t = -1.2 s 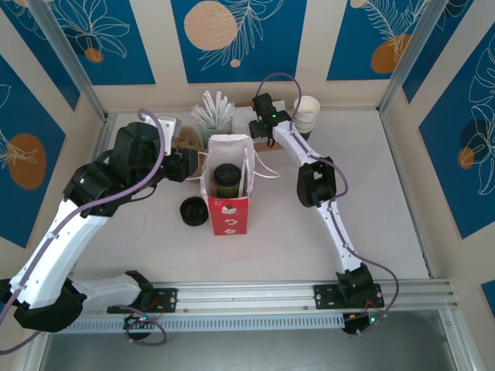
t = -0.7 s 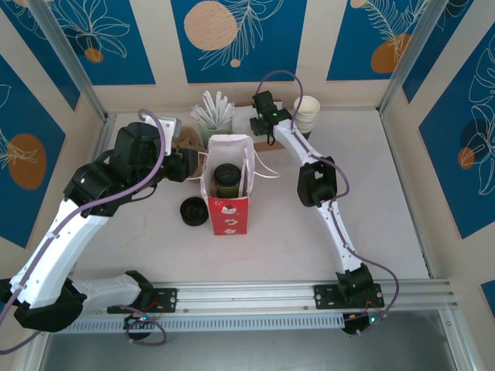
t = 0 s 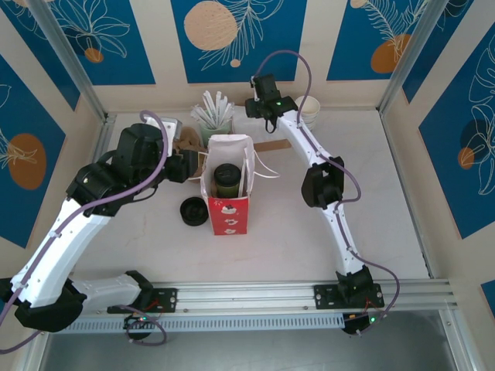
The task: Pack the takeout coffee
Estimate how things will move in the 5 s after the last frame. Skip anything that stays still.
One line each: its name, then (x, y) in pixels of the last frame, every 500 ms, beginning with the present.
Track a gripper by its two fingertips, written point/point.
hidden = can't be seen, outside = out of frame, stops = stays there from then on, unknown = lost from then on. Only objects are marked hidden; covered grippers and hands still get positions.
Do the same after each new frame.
white paper napkin: (260, 123) (260, 123) (260, 124) (261, 121) (262, 105) (242, 98) (229, 134) (219, 164) (220, 171) (223, 175) (226, 175)
robot's left gripper: (175, 153)/(193, 155) (175, 154)/(193, 156) (175, 154)/(193, 157) (174, 155)/(192, 158) (172, 158)/(190, 160) (161, 164)/(180, 164) (153, 162)/(173, 161) (151, 162)/(171, 161) (151, 164)/(172, 163) (151, 165)/(172, 164) (153, 161)/(175, 159)
robot's right gripper: (251, 107)/(263, 105) (255, 125)/(269, 123) (257, 130)/(267, 129) (262, 130)/(262, 130) (264, 92)/(264, 92) (260, 92)/(261, 93) (235, 136)/(235, 137) (237, 160)/(238, 160) (236, 178)/(237, 178) (223, 159)/(238, 156) (219, 157)/(232, 155)

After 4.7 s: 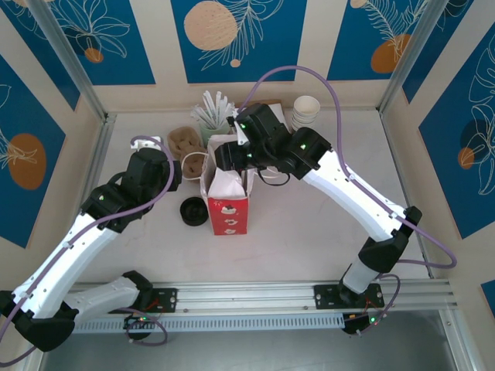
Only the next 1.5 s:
robot's left gripper: (152, 166)/(172, 164) (148, 154)/(176, 152) (123, 168)/(154, 163) (128, 186)/(155, 181)
robot's right gripper: (220, 158)/(234, 155) (229, 155)/(242, 152) (304, 159)/(333, 160) (318, 176)/(344, 177)

